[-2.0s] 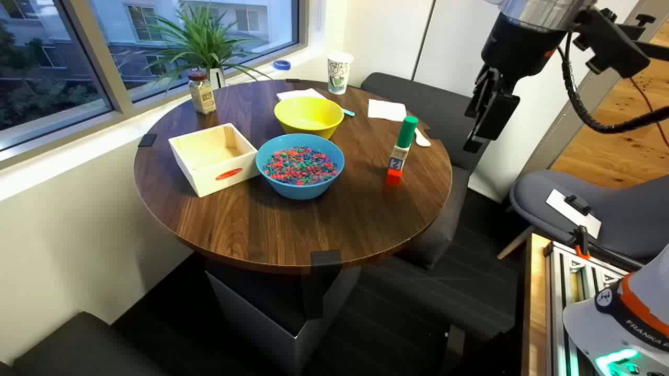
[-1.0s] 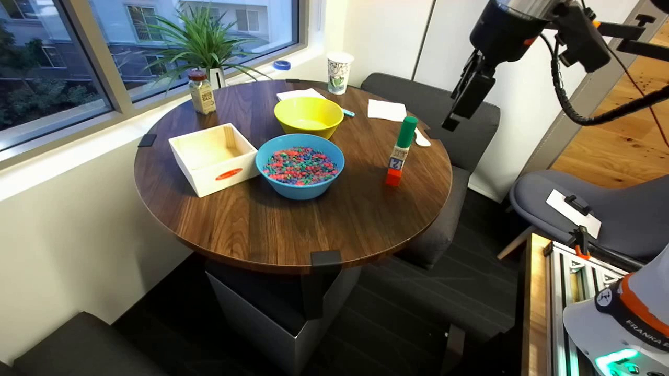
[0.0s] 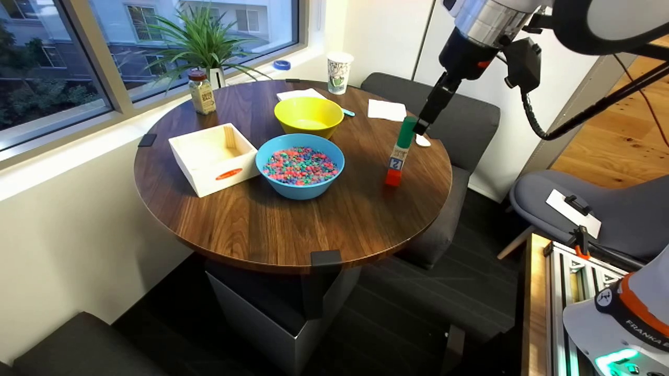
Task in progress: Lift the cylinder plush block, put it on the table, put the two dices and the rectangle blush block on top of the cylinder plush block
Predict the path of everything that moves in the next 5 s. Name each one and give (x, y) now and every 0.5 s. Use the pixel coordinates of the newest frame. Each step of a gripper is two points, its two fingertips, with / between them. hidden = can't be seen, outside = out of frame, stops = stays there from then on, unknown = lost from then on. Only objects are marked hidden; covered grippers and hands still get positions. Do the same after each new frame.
green cylinder block: (407, 133) (407, 133) (409, 129) (416, 120) (420, 118) (419, 132) (416, 143) stops
gripper: (430, 111)/(418, 132) (422, 117)/(409, 136) (413, 124)/(407, 132) (413, 113)/(408, 119) (429, 111)/(424, 116) (426, 127)/(420, 132) (421, 139)/(415, 144) (418, 140)/(411, 145) (420, 124)/(402, 136) (416, 111)/(397, 124) (419, 130)/(405, 147)

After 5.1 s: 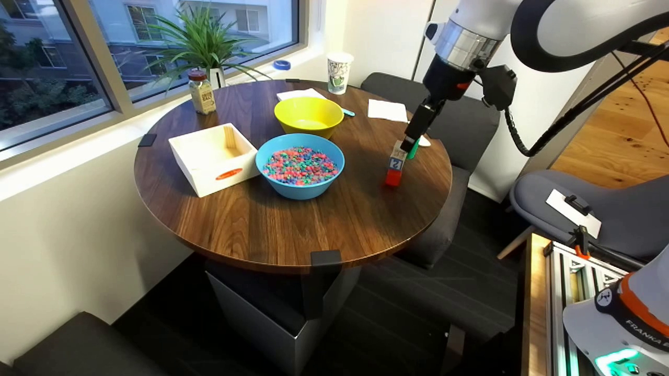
beige wooden die: (400, 150) (400, 150) (400, 150) (401, 147) (417, 127) (431, 123) (440, 125) (432, 123) (424, 125) (420, 128) (419, 129)
gripper: (419, 132)/(406, 150) (416, 134)/(406, 153) (404, 142)/(397, 156) (399, 144)/(396, 152) (413, 120)/(410, 128) (434, 120)/(429, 127) (440, 122)/(434, 127) (432, 122)/(425, 126) (425, 124)/(418, 129) (420, 126)/(413, 130) (419, 127)/(412, 131)

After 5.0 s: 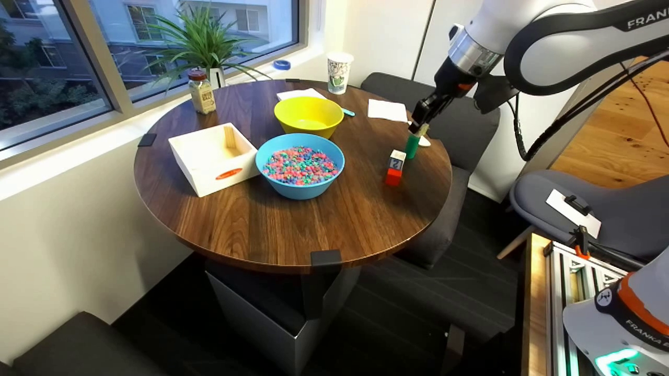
gripper: (419, 127)/(412, 131) (419, 128)/(412, 132) (420, 127)/(413, 132) (420, 127)/(413, 132) (425, 124)/(410, 133) (424, 117)/(404, 129) (419, 134)/(401, 146) (416, 145)/(401, 160) (413, 147)/(399, 164) (407, 151)/(395, 166) (401, 159)/(396, 166)

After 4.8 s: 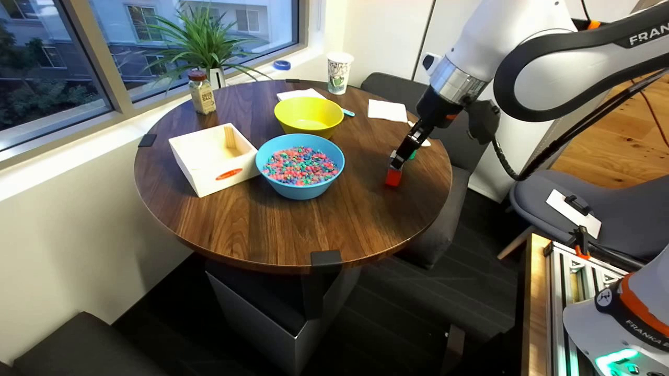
wooden die with blue letter: (397, 161) (406, 147) (414, 134) (426, 121) (433, 113) (434, 111) (435, 113) (432, 114) (430, 115) (427, 117) (423, 118)
gripper: (403, 157)/(395, 166) (401, 158)/(396, 165) (410, 134)/(405, 141) (434, 120)/(427, 126) (439, 113)/(432, 119) (440, 110)/(432, 115) (440, 114)/(433, 119) (438, 112)/(431, 116) (436, 116)/(429, 120) (434, 118)/(427, 121) (429, 117)/(422, 121)

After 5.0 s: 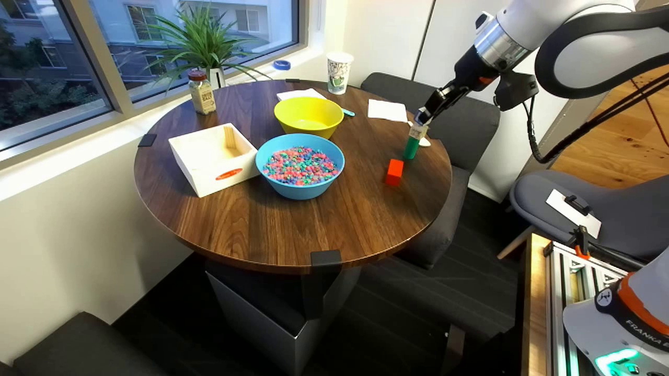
gripper: (429, 117)/(422, 121) (428, 119)/(421, 123) (428, 120)/(421, 124) (430, 119)/(420, 125) (438, 115)/(418, 125) (454, 123)/(433, 134) (459, 134)/(433, 144) (455, 137)/(427, 145) (436, 150)/(406, 152) (425, 163)/(395, 164) (417, 166)/(386, 167)

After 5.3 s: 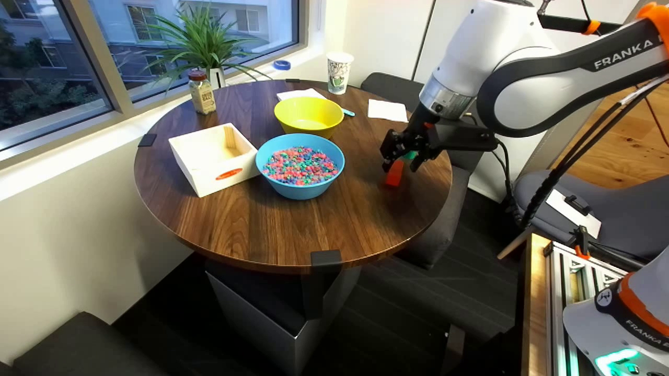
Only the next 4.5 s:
red rectangular block: (394, 172) (396, 169) (395, 141) (407, 107) (421, 94) (432, 96) (438, 101) (438, 105) stops
gripper: (411, 169)/(385, 169) (400, 171)/(389, 171) (395, 142)/(384, 141) (409, 104)/(398, 103) (423, 91)/(413, 90) (433, 96)/(425, 96) (438, 100)/(431, 101) (438, 107)/(430, 108) stops

